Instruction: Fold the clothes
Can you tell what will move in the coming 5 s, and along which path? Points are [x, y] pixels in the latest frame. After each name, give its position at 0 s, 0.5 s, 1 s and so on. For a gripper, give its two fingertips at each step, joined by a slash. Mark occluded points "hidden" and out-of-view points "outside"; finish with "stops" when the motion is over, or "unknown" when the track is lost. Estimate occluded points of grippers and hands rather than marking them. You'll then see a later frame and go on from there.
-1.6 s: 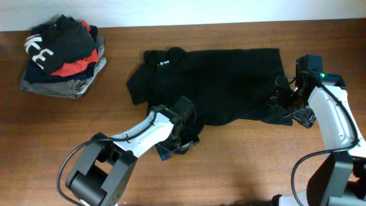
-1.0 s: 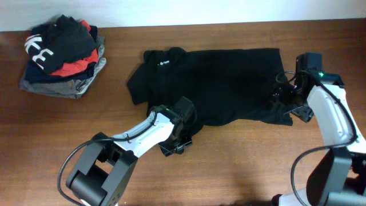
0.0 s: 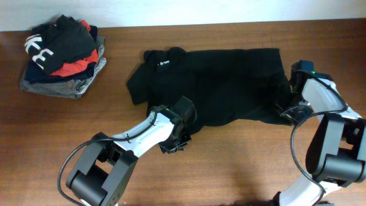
black t-shirt: [208, 88] [208, 88] [208, 88] [209, 90] [215, 94] [229, 97] [216, 84] [203, 71] [199, 77] [202, 96] [201, 93]
robot's left gripper: [175, 147]/[179, 145] [175, 147]/[179, 145] [177, 146]/[178, 145] [177, 146]/[178, 145] [169, 132]/[169, 132] [143, 95]/[144, 95] [95, 87]/[96, 87] [113, 35]/[114, 35] [93, 44]/[94, 43] [87, 58]/[88, 58] [89, 59]/[90, 58]
robot's right gripper: [282, 113]/[294, 124] [284, 115]/[296, 125] [283, 120]/[294, 130] [287, 125]/[287, 125] [297, 120]/[297, 120] [355, 85]/[355, 86] outside [347, 46]/[347, 46] [363, 59]/[363, 59] [365, 61]/outside outside

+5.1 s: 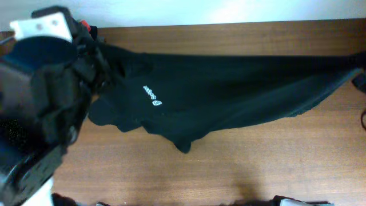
black t-shirt: [200, 92] [197, 78] [193, 65] [196, 75] [198, 86] [200, 90] stops
robot's left gripper: [90, 50]/[91, 50] outside [102, 18]/[103, 18] [139, 79]/[139, 79] [146, 109]/[146, 109] [167, 124]/[168, 124] [168, 124]/[168, 124] [169, 122]/[169, 122] stops
robot's right gripper: outside [326, 11]/[326, 11] [326, 30]/[326, 30] [296, 80]/[299, 82] [291, 96]/[294, 97] [286, 105]/[291, 107] [270, 107]/[280, 112] [269, 103]/[279, 109] [267, 106]/[277, 111] [269, 106]/[275, 109] [268, 111]/[273, 113]

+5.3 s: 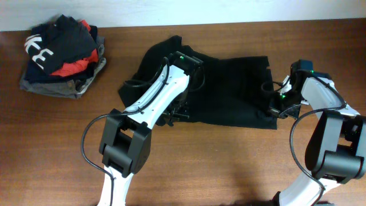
black t-shirt: [200, 90] [200, 90] [200, 98] [201, 104] [201, 108] [201, 110] [201, 110] [201, 110] [201, 110] [201, 110] [198, 110]
robot's left gripper: [169, 123]/[169, 123] [166, 127]/[166, 127] [154, 140]/[154, 140] [151, 167]/[151, 167] [145, 171]/[145, 171] [131, 164]/[160, 172] [172, 139]/[175, 139] [168, 135]/[168, 135] [171, 136]/[171, 136] [171, 138]/[171, 138] [159, 139]/[159, 139]
robot's right gripper: [270, 114]/[271, 115] [274, 119]/[274, 119] [284, 123]/[284, 123] [289, 132]/[289, 132] [292, 131]/[308, 139] [289, 122]/[309, 132] [286, 123]/[286, 123] [258, 131]/[259, 131] [256, 131]/[256, 131] [257, 135]/[257, 135] [260, 132]/[260, 132]

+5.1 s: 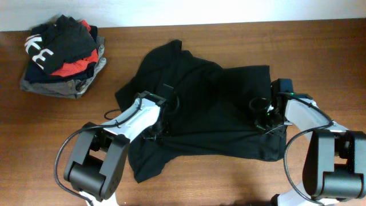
robot's left gripper: [156, 139]/[156, 139] [151, 142]/[151, 142] [153, 132]/[154, 132] [154, 141]/[155, 141] [150, 154]/[150, 154] [141, 153]/[141, 153] [133, 160]/[133, 160] [138, 149]/[138, 149] [145, 142]/[145, 142] [145, 141]/[145, 141] [133, 150]/[133, 150]
robot's right gripper: [262, 131]/[262, 131] [270, 134]/[270, 134] [281, 131]/[282, 131] [269, 146]/[269, 146] [267, 148]/[268, 148] [275, 147]/[276, 148] [285, 148]/[286, 148] [278, 141]/[278, 141] [261, 146]/[262, 146] [263, 153]/[264, 154] [264, 153]/[265, 154]

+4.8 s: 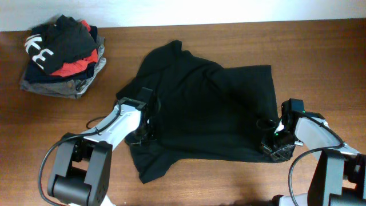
robot's left gripper: [143, 144]/[143, 144] [127, 152]/[127, 152] [121, 133]/[121, 133] [133, 114]/[133, 114] [126, 118]/[126, 118] [125, 118]/[125, 118] [114, 117]/[114, 117] [106, 119]/[106, 119] [100, 85]/[100, 85] [142, 87]/[142, 87] [139, 88]/[139, 88]
robot's right gripper: [264, 154]/[265, 154] [266, 154]/[266, 154] [277, 128]/[280, 131] [268, 105]/[269, 105] [261, 111]/[262, 112] [261, 112]/[261, 113] [263, 112]/[263, 112] [266, 109]/[267, 109] [272, 83]/[273, 84] [255, 83]/[255, 83] [252, 88]/[252, 88]

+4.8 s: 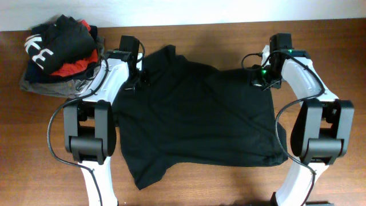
robot's left gripper: [142, 85]/[142, 85] [136, 88]/[136, 88] [132, 88]/[132, 88] [131, 87]/[131, 87] [129, 76]/[129, 76] [157, 55]/[157, 55] [161, 67]/[161, 67] [158, 65]/[158, 65] [148, 62]/[148, 62] [125, 58]/[125, 58] [124, 39]/[137, 37]
robot's right gripper: [254, 84]/[254, 84] [254, 88]/[255, 88] [258, 87]/[258, 87] [273, 86]/[273, 86] [279, 79]/[279, 79] [276, 68]/[276, 68] [269, 74]/[269, 74] [267, 79]/[267, 79] [269, 77]/[269, 77] [272, 76]/[272, 76] [269, 64]/[291, 68]

